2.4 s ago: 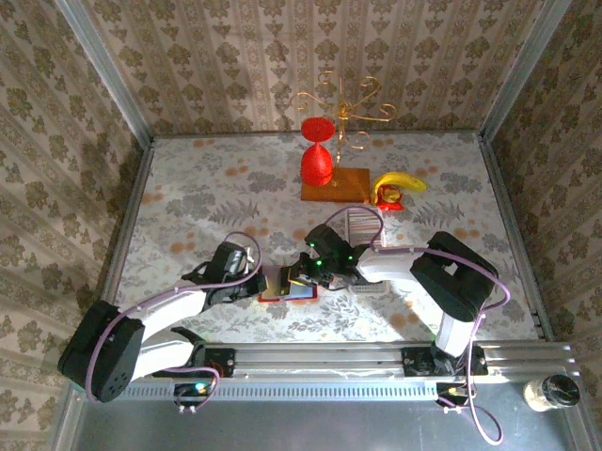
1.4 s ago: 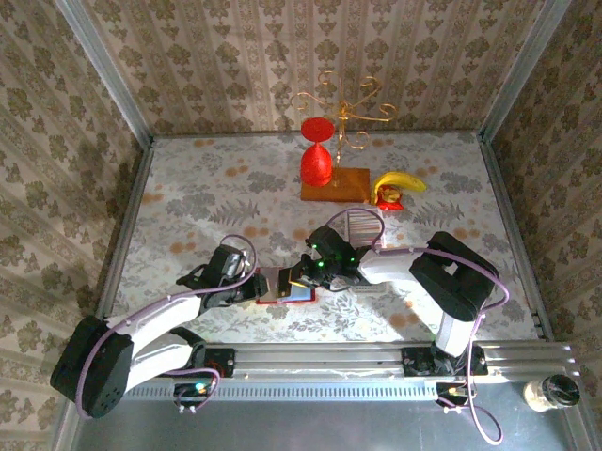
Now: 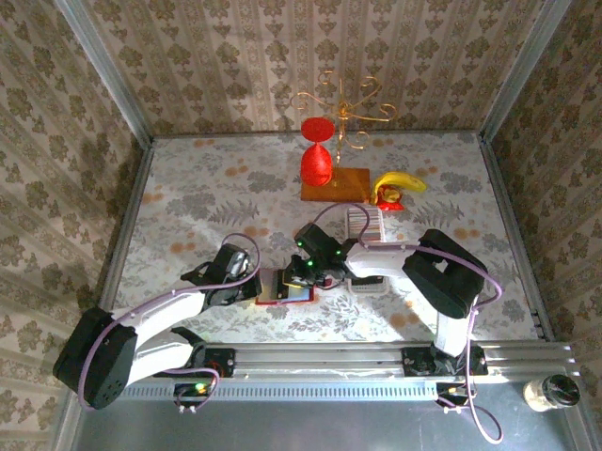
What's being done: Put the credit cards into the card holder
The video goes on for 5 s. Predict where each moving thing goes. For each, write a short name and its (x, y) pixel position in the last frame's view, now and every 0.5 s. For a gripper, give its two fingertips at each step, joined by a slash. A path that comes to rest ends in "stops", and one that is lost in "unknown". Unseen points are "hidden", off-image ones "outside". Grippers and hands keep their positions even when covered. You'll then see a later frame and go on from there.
robot's right gripper: (287, 283)/(289, 284) (284, 284)/(288, 285) (288, 285)/(291, 286) (283, 284)/(285, 285) (284, 283)/(290, 284) (295, 283)/(299, 283) (290, 288)/(292, 288) (291, 286)/(296, 286) (301, 287)/(313, 288) (302, 294)/(314, 295) (291, 292)/(307, 294)

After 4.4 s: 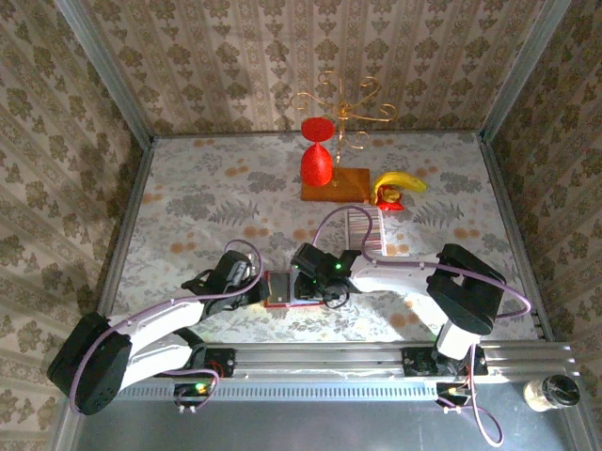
robot's left gripper: (262, 290)/(268, 289) (262, 290)/(268, 289) (263, 290)/(267, 289) (261, 289)/(267, 288) (243, 293)/(253, 290) (221, 272)/(231, 268) (216, 278)/(227, 273) (213, 275)/(230, 267) (247, 280)/(268, 277) (256, 284)/(277, 282) (259, 288)/(279, 286)
robot's right gripper: (302, 293)/(313, 294) (294, 293)/(310, 294) (278, 289)/(294, 292) (273, 288)/(287, 292) (274, 287)/(288, 291) (264, 280)/(277, 284) (251, 276)/(264, 280) (245, 249)/(259, 252) (306, 238)/(319, 215) (365, 279)/(364, 249) (371, 280)/(367, 250)

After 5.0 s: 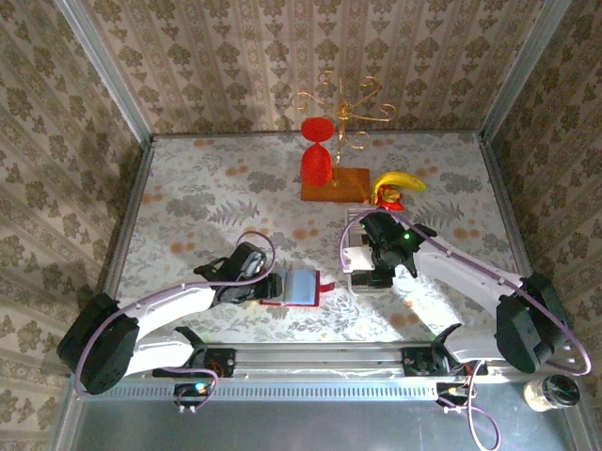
black credit card: (367, 279) (367, 279) (367, 279) (367, 279) hidden hidden hidden (336, 241) (318, 263) (303, 282) (297, 284)
robot's left gripper: (259, 288)/(279, 286) (265, 289)/(284, 288) (261, 289)/(280, 288) (257, 290)/(275, 287) (256, 290)/(273, 286) (256, 289)/(272, 285) (256, 288)/(272, 284) (255, 282)/(264, 279) (257, 286)/(262, 285) (262, 286)/(266, 285) (263, 292)/(265, 291)
robot's right gripper: (371, 279)/(367, 250) (369, 281)/(364, 252) (368, 276)/(364, 254) (369, 274)/(367, 264) (370, 272)/(369, 269) (371, 276)/(371, 275) (372, 276)/(372, 276) (356, 254)/(356, 254) (314, 273)/(314, 273) (305, 283)/(305, 283) (300, 284)/(300, 284)

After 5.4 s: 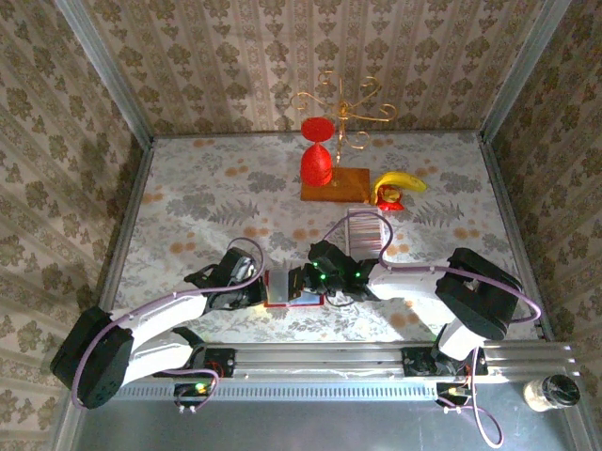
robot's right gripper: (298, 283)/(298, 283) (298, 284)/(298, 284) (295, 284)/(295, 284) (294, 286)/(299, 288) (296, 288)/(306, 289) (292, 288)/(302, 289) (296, 289)/(311, 289) (295, 290)/(308, 290) (290, 289)/(303, 289) (296, 277)/(308, 277) (298, 273)/(309, 273)

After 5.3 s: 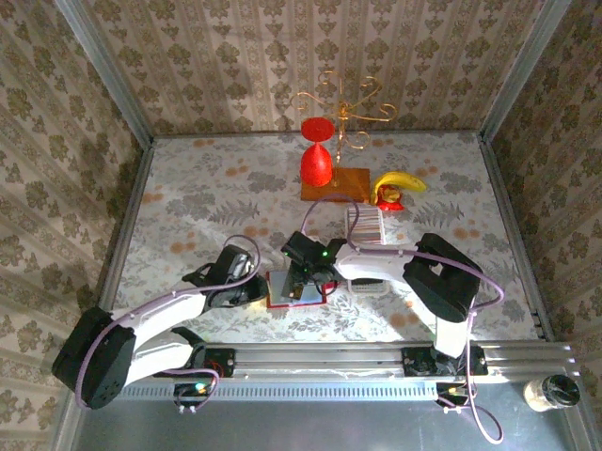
black credit card: (293, 285) (294, 286) (293, 288) (290, 288) (287, 289) (286, 289) (284, 289) (282, 289) stops
robot's right gripper: (298, 277)/(310, 276) (300, 280)/(311, 277) (299, 285)/(310, 281) (295, 285)/(306, 282) (288, 283)/(299, 280) (298, 287)/(308, 286) (294, 292)/(302, 291) (286, 291)/(293, 290) (284, 291)/(295, 290) (303, 294)/(316, 293) (303, 298)/(315, 296)

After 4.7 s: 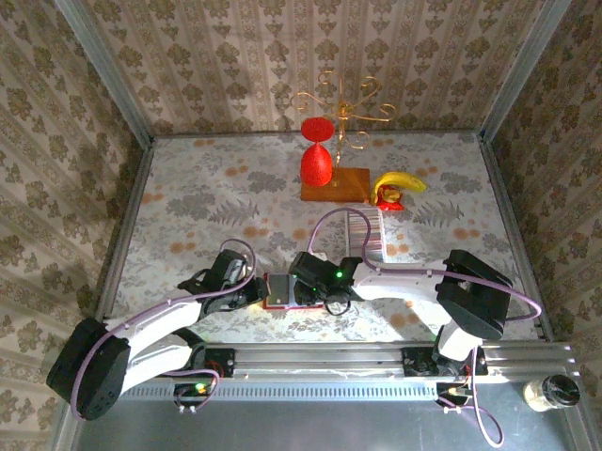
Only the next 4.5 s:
robot's left gripper: (260, 292)/(267, 290) (260, 293)/(267, 290) (261, 293)/(266, 291) (261, 293)/(265, 292) (260, 293)/(263, 292) (243, 298)/(249, 296) (234, 300)/(240, 298) (224, 303)/(236, 297) (229, 299)/(242, 293) (250, 294)/(263, 290)
robot's right gripper: (302, 295)/(315, 294) (303, 299)/(316, 298) (291, 296)/(305, 296) (278, 291)/(292, 292) (269, 286)/(282, 288) (269, 289)/(281, 291) (258, 291)/(269, 293) (244, 287)/(255, 290) (287, 239)/(302, 236) (355, 276)/(359, 248)

